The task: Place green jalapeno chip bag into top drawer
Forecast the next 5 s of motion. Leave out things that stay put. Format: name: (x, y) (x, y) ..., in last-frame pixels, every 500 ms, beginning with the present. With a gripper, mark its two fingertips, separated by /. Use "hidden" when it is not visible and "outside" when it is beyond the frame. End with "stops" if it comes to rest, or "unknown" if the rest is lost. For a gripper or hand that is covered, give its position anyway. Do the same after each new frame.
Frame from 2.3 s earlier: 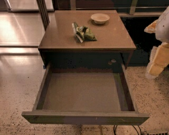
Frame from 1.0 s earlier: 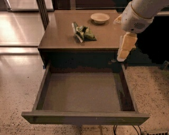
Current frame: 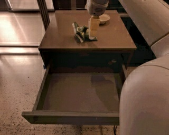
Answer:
green jalapeno chip bag: (84, 33) (84, 33) (84, 33) (84, 33) (84, 33) (84, 33) (83, 34) (83, 34) (83, 34) (84, 31) (86, 27)
robot gripper with yellow fingers: (91, 39)/(86, 8) (89, 38)/(83, 8) (84, 37)/(77, 7) (83, 39)/(74, 13) (87, 41)/(78, 17) (86, 43)/(78, 20) (84, 45)/(77, 23) (81, 45)/(76, 27) (80, 41)/(76, 29) (80, 35)/(77, 28) (82, 32)/(79, 23)

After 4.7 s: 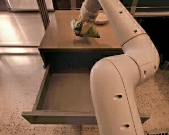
green jalapeno chip bag: (85, 29) (86, 28) (84, 32) (83, 39) (82, 40) (81, 45) (82, 55) (82, 68) (80, 78) (78, 84) (78, 85)
robot gripper with yellow fingers: (81, 33)/(78, 26) (82, 34)/(78, 24) (81, 38)/(77, 27) (80, 44)/(76, 33) (79, 46)/(74, 35) (77, 51)/(73, 40) (78, 61)/(74, 51) (77, 74)/(74, 64) (76, 83)/(73, 74) (74, 88)/(72, 80) (74, 89)/(72, 81)

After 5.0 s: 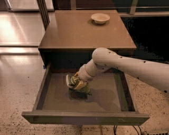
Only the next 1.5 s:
robot gripper with yellow fingers: (74, 89)/(72, 81) (75, 92)/(73, 84) (76, 93)/(74, 84) (76, 94)/(75, 82)

